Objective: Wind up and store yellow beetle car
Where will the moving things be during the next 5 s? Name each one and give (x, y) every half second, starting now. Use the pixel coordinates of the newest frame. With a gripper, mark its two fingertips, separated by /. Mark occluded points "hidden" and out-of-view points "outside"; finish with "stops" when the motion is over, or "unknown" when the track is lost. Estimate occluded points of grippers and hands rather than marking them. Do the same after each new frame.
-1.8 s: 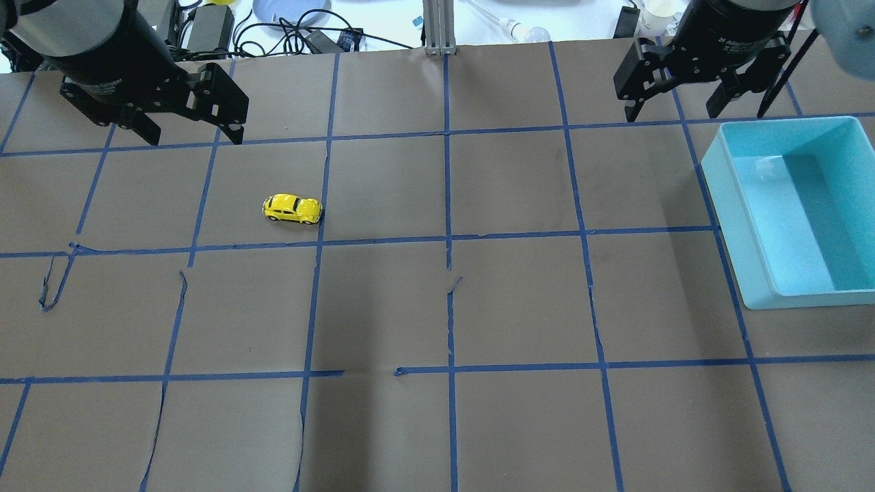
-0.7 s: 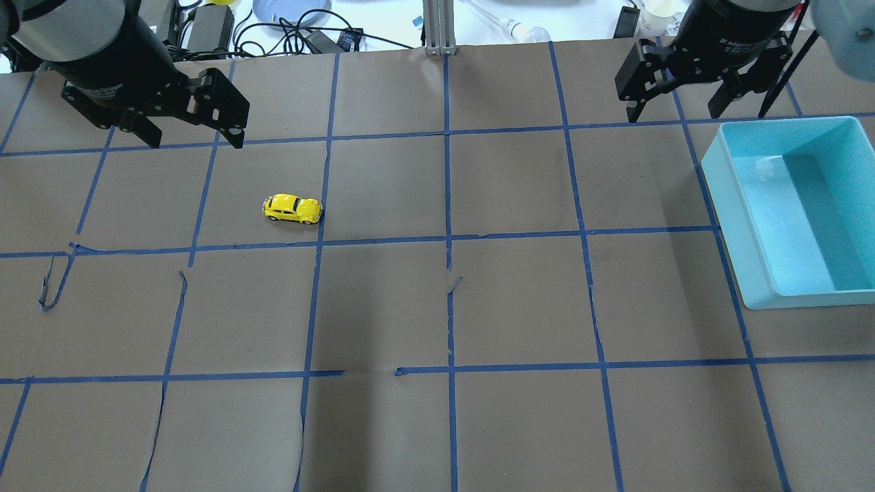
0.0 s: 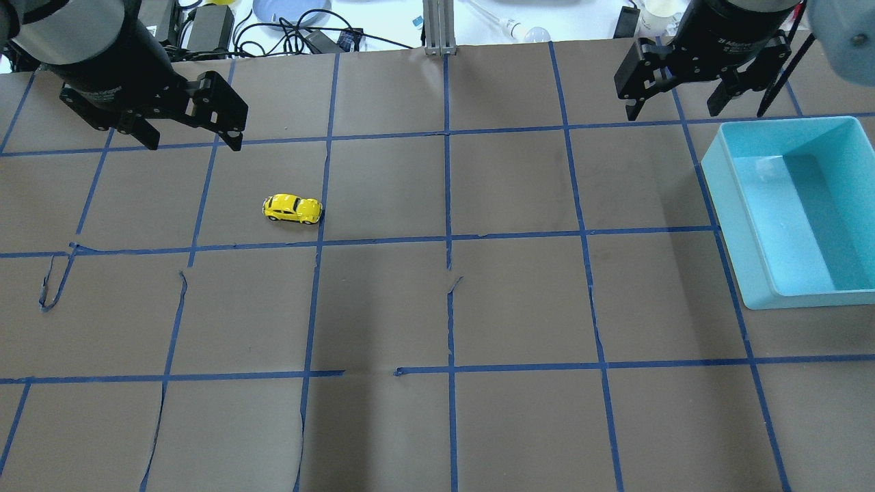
robot's left gripper: (161, 144)/(236, 144) (161, 142)/(236, 142) (159, 141)/(234, 142) (158, 139)/(232, 140) (157, 136)/(231, 137) (157, 136)/(232, 137) (160, 139)/(234, 139) (166, 131)/(239, 131) (185, 131)/(254, 131) (232, 140)/(280, 159) (251, 143)/(283, 172)

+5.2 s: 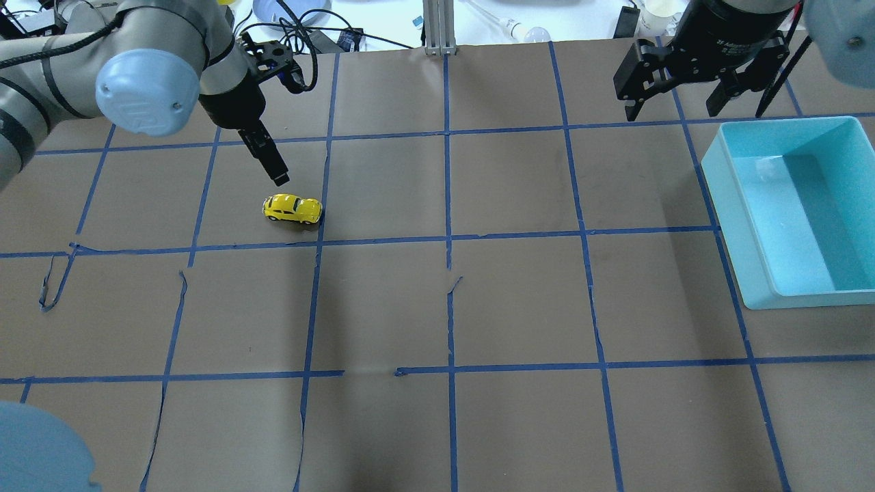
yellow beetle toy car: (293, 209) (293, 209) (293, 209) (293, 209) (293, 209) (292, 209) (286, 211) (266, 212) (246, 212) (226, 214) (210, 216)
robot's left gripper: (259, 147)/(283, 181) (283, 164)/(289, 205) (298, 169)/(289, 208) (302, 185)/(288, 222) (296, 196)/(284, 229) (295, 198)/(285, 225) (290, 201)/(283, 219) (277, 202)/(271, 220) (256, 203)/(251, 221) (225, 207)/(220, 225) (199, 203)/(192, 230)

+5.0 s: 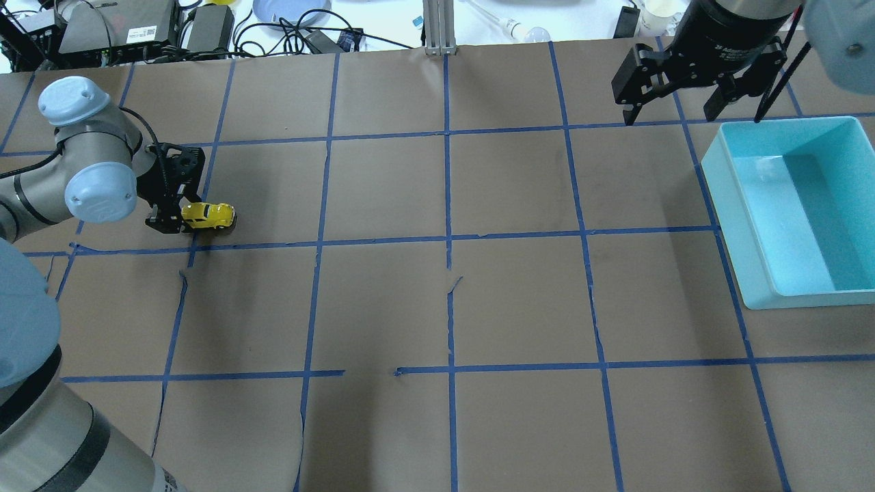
yellow beetle toy car: (206, 216) (290, 212) (475, 200) (598, 192) (669, 184) stops
robot's left gripper: (199, 204)/(193, 230) (195, 193)/(186, 232) (210, 180)/(204, 220) (237, 162)/(242, 203) (243, 149)/(266, 186) (196, 132)/(242, 161) (150, 124)/(220, 130) (179, 125)/(250, 119) (196, 134)/(265, 131) (200, 140)/(270, 138) (203, 136)/(272, 134)
robot's right gripper: (630, 119)/(705, 114) (630, 119)/(705, 115) (630, 119)/(705, 115) (630, 119)/(705, 115) (630, 118)/(705, 114) (637, 111)/(712, 107) (623, 139)/(691, 136) (607, 184)/(661, 171) (630, 187)/(656, 152) (675, 181)/(678, 139) (677, 186)/(675, 147)

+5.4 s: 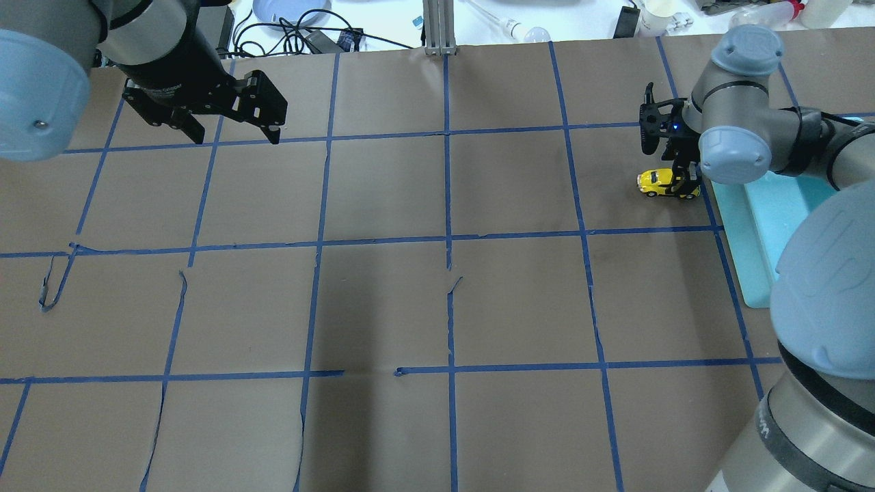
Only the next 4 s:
yellow beetle toy car: (669, 183) (671, 176) (690, 152) (771, 160) (788, 197) (785, 217) stops
robot's right gripper: (674, 190)/(671, 156) (674, 185)/(672, 165) (692, 157)/(689, 136) (779, 161)/(771, 140) (807, 202)/(798, 181) (807, 213)/(796, 188) (841, 178)/(829, 129) (803, 130)/(818, 78) (683, 143)/(741, 106)

